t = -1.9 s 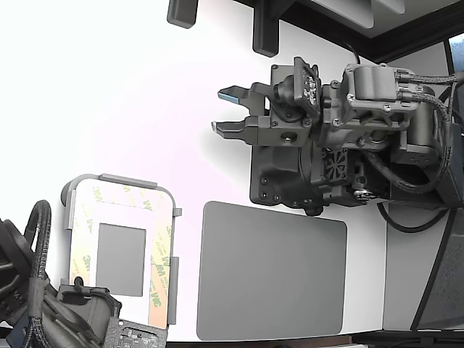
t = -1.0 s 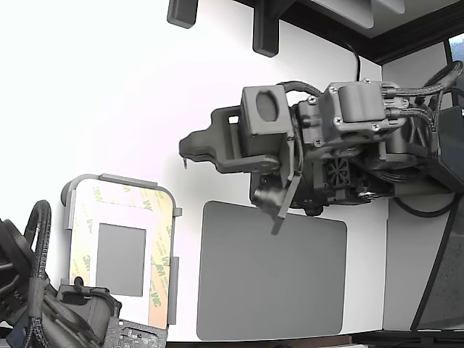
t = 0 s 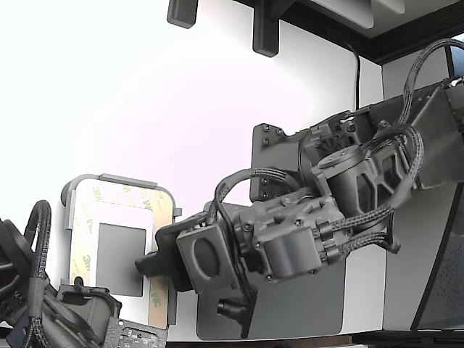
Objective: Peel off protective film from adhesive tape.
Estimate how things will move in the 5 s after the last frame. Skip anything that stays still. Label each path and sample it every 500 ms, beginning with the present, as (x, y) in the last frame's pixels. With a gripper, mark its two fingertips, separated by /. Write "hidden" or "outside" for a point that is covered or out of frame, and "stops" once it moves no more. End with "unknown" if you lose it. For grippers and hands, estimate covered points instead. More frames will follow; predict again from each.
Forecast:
right gripper: (136, 264)/(139, 270) (134, 291)/(138, 297) (133, 297)/(137, 303) (131, 303)/(134, 309) (129, 304)/(133, 310) (130, 304)/(134, 310) (131, 306)/(135, 312) (131, 307)/(135, 313) stops

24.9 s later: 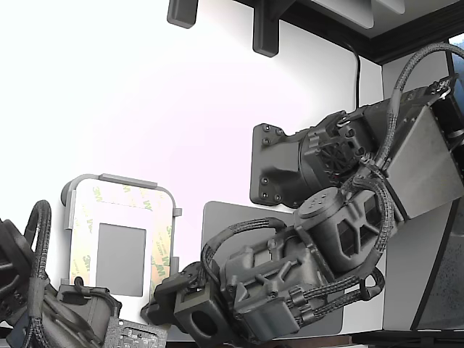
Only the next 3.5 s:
right gripper: (141, 312)/(144, 318) (139, 309)/(142, 315) (137, 306)/(141, 312) (136, 303)/(139, 309) (153, 284)/(157, 285) (182, 252)/(186, 247) (201, 197)/(202, 201) (213, 125)/(210, 150)

